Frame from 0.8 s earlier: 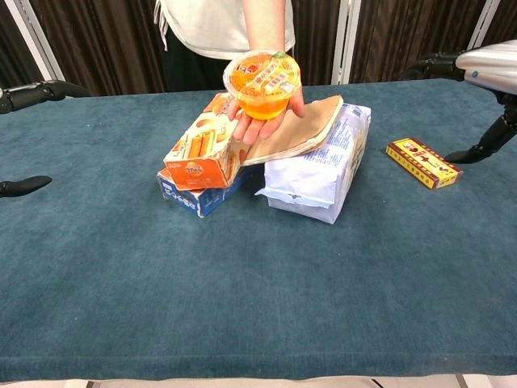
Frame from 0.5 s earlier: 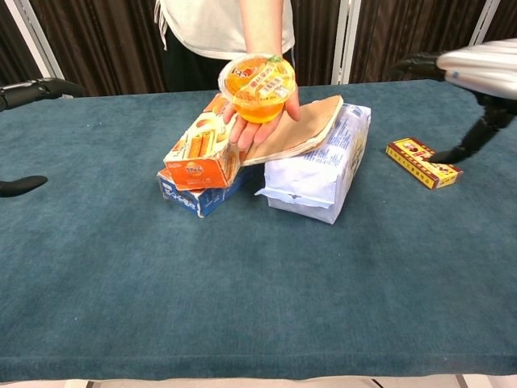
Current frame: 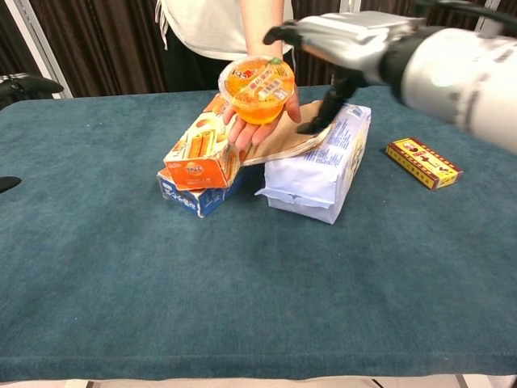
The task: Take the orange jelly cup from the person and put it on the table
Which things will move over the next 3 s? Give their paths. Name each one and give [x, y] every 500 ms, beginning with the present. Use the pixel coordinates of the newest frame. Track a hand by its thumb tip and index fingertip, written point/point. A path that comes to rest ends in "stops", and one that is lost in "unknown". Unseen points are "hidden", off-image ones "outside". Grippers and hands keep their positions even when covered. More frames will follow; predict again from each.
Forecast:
orange jelly cup: [257, 89] [256, 85] [254, 81] [414, 46] [507, 177] [492, 223] [492, 223]
left robot hand: [22, 179]/[64, 89] [2, 174]/[41, 79] [0, 174]/[37, 78] outside outside outside outside
right robot hand: [296, 130]/[264, 42] [261, 120]/[240, 42] [254, 112]/[242, 48] [405, 88]/[412, 4] [515, 211]/[479, 145] [515, 247]/[467, 179] outside
human hand: [297, 121]/[255, 145] [301, 118]/[254, 137] [304, 116]/[249, 129] [313, 108]/[248, 126] [319, 108]/[254, 129] [322, 108]/[258, 129] [326, 100]/[255, 122]

